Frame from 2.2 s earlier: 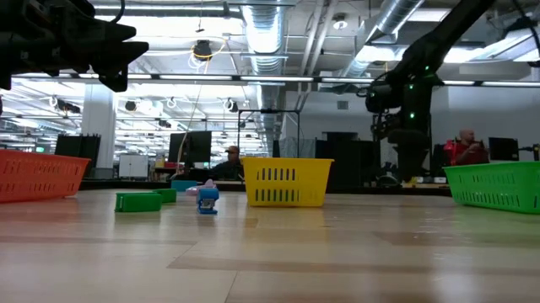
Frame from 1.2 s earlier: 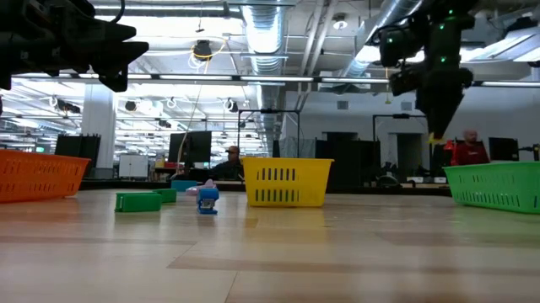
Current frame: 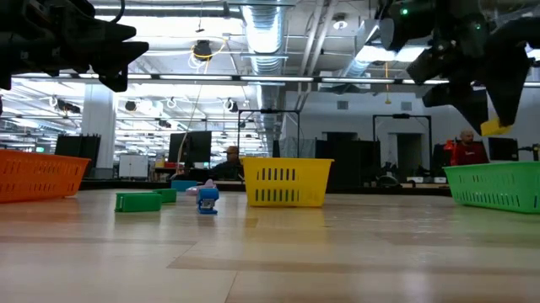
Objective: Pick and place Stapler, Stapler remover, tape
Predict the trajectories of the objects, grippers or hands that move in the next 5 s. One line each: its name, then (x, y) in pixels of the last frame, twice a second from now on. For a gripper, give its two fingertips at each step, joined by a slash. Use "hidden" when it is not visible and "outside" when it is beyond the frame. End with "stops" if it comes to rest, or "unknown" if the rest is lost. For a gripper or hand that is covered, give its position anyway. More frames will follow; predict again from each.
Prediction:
yellow staple remover: (494, 127) (498, 156) hidden hidden hidden hidden hidden hidden hidden hidden hidden
robot's right gripper: (509, 123)/(486, 132) (518, 132)/(492, 142) (508, 128)/(481, 143) (479, 132)/(449, 145) outside/(481, 131) outside outside outside outside outside outside

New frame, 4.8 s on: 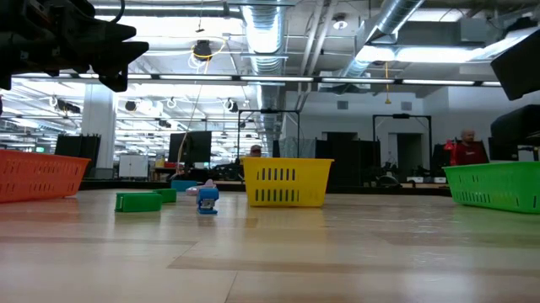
yellow stapler: hidden hidden (504, 107) (501, 124) hidden hidden hidden hidden hidden hidden hidden
robot's right gripper: outside outside (517, 112)/(507, 116) (497, 122)/(494, 123) (507, 149)/(506, 149) (518, 151)/(516, 152) (503, 126)/(494, 132) outside/(504, 76) outside outside outside

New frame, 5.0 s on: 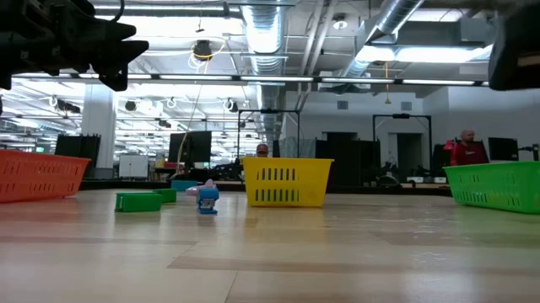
blue stapler: hidden hidden hidden hidden hidden hidden hidden (478, 111) (484, 118) (502, 127) (503, 127)
robot's right gripper: outside outside outside outside outside outside (498, 85)/(473, 90) (484, 112)/(468, 116) (484, 118)/(474, 121) (503, 127)/(496, 130) (506, 127)/(499, 130)

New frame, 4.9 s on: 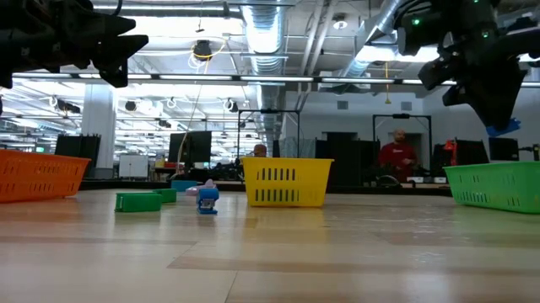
robot's right gripper: (502, 128)/(496, 130) (512, 125)/(495, 132) (485, 111)/(469, 120) (398, 84)/(390, 94) (375, 110)/(367, 116) (356, 121)/(346, 122) (317, 125)/(314, 125) (310, 149)/(314, 153) (300, 152)/(307, 158) (297, 152)/(307, 159) (298, 152)/(316, 161)

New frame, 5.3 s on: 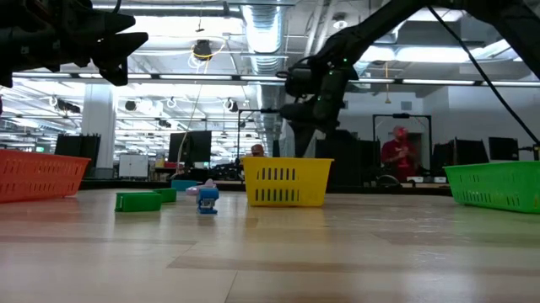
robot's right gripper: (299, 160)/(319, 169) (297, 175)/(318, 184) (298, 169)/(314, 176) (303, 147)/(302, 151) (314, 171)/(300, 168) (317, 187)/(299, 183) (313, 189)/(305, 187) (311, 188)/(311, 188) (313, 187)/(313, 187) (317, 188)/(314, 187) (314, 182)/(307, 181)

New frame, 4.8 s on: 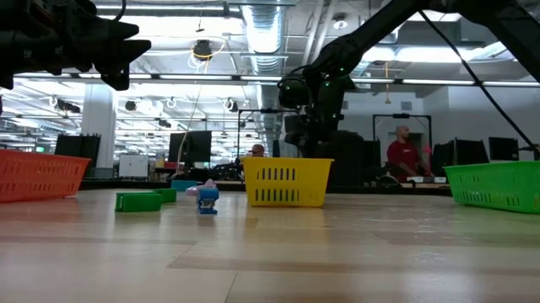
pink stapler: hidden hidden hidden hidden hidden hidden hidden hidden (290, 109) (283, 52) (281, 22)
robot's right gripper: (315, 182)/(309, 181) (310, 183)/(303, 181) (311, 183)/(304, 182) (312, 183)/(305, 182) (313, 185)/(306, 183) (313, 189)/(307, 187) (311, 187)/(311, 187) (309, 168)/(309, 168) (290, 104)/(290, 104) (288, 40)/(288, 40) (286, 16)/(286, 16)

